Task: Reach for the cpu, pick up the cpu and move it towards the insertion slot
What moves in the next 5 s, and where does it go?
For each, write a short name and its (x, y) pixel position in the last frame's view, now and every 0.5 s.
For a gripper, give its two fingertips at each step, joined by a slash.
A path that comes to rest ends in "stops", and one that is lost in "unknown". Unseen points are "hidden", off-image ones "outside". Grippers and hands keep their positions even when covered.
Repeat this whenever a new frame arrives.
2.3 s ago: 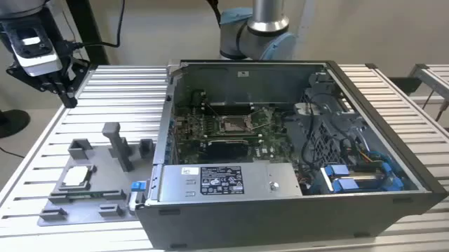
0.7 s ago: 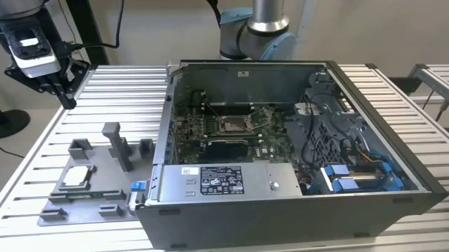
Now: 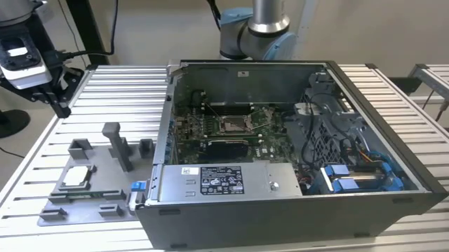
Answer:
gripper: (69, 115)/(69, 115) (62, 117)/(62, 117) (59, 118)/(59, 118) (58, 118)/(58, 118) (58, 118)/(58, 118) (58, 118)/(58, 118) (58, 118)/(58, 118) (64, 116)/(51, 117) (79, 112)/(30, 114) stops

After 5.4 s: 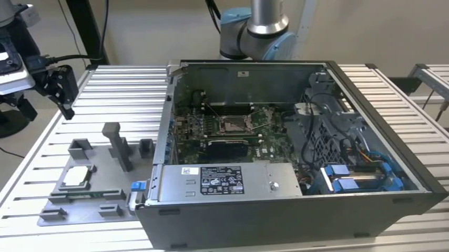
gripper: (80, 112)/(30, 114) (80, 114)/(31, 116) (78, 117)/(29, 119) (78, 119)/(30, 121) (78, 122)/(30, 124) (79, 125)/(32, 127) (80, 127)/(34, 129) (81, 129)/(35, 131) (82, 131)/(36, 133) (83, 132)/(37, 135) (84, 134)/(39, 136)

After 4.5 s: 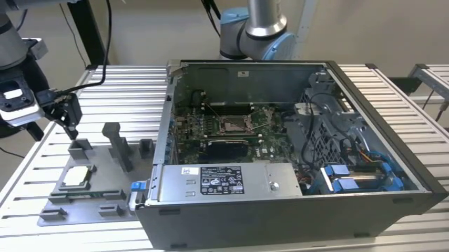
gripper: (83, 132)/(37, 135) (84, 134)/(39, 136) (85, 135)/(40, 138) (86, 137)/(41, 139) (86, 138)/(42, 141) (87, 140)/(43, 142) (88, 142)/(45, 145) (89, 146)/(46, 148) (90, 151)/(48, 153) (92, 155)/(50, 157) (93, 159)/(51, 161)

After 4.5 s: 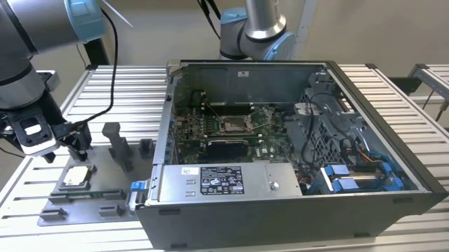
gripper: (92, 155)/(50, 157) (93, 159)/(51, 161) (94, 162)/(52, 165) (95, 165)/(54, 168) (96, 167)/(55, 170) (97, 168)/(57, 171) (98, 169)/(57, 172) (98, 170)/(58, 173) (99, 171)/(58, 174) (99, 171)/(58, 174) (94, 172)/(64, 174)

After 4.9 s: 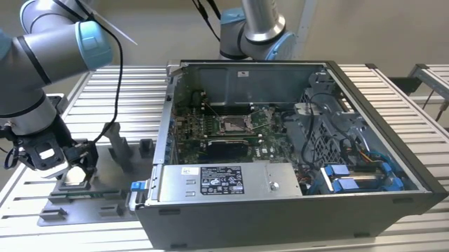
square silver CPU: (76, 176) (75, 175) (74, 174) (73, 173) (72, 172) (69, 169) (67, 165) (65, 162) (61, 158) (58, 154) (55, 150)
gripper: (99, 171)/(58, 174) (81, 175)/(81, 175) (81, 175)/(81, 175) (81, 175)/(81, 175) (78, 172)/(78, 172) (76, 169)/(76, 169) (74, 165)/(74, 165) (72, 162)/(72, 162) (70, 159)/(70, 159) (68, 157)/(68, 157) (65, 153)/(65, 153)

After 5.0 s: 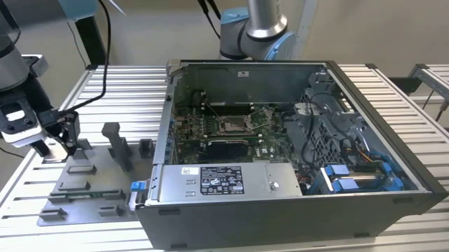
square silver CPU: (55, 150) (51, 146) (47, 142) (44, 138) (39, 132) (34, 125) (29, 119) (24, 112) (22, 107) (32, 106) (42, 106)
gripper: (65, 153)/(65, 153) (61, 148)/(61, 148) (57, 142)/(57, 142) (54, 137)/(54, 137) (48, 129)/(48, 129) (42, 120)/(42, 120) (35, 110)/(35, 110) (32, 106)/(32, 106) (33, 105)/(33, 105) (38, 105)/(38, 105) (51, 105)/(51, 105)

